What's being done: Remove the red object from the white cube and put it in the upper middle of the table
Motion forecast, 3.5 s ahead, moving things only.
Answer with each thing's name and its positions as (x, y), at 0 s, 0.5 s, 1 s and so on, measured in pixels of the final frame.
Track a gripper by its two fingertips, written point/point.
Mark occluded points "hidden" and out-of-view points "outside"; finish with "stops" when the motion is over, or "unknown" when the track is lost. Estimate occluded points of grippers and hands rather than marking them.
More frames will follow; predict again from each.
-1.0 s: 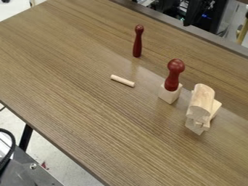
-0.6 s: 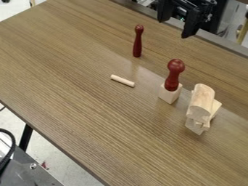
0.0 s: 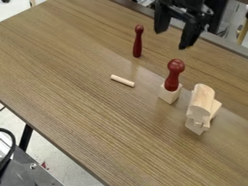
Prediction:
stout red wooden pawn: (174, 75) (174, 75) (174, 75) (174, 75) (175, 73) (177, 64) (176, 47) (166, 50)
robot gripper: (157, 33)/(181, 49) (161, 45)/(184, 61) (158, 50)/(181, 68) (157, 63)/(175, 76) (160, 67)/(173, 77) (162, 58)/(175, 67) (163, 42)/(177, 49) (155, 45)/(168, 51)

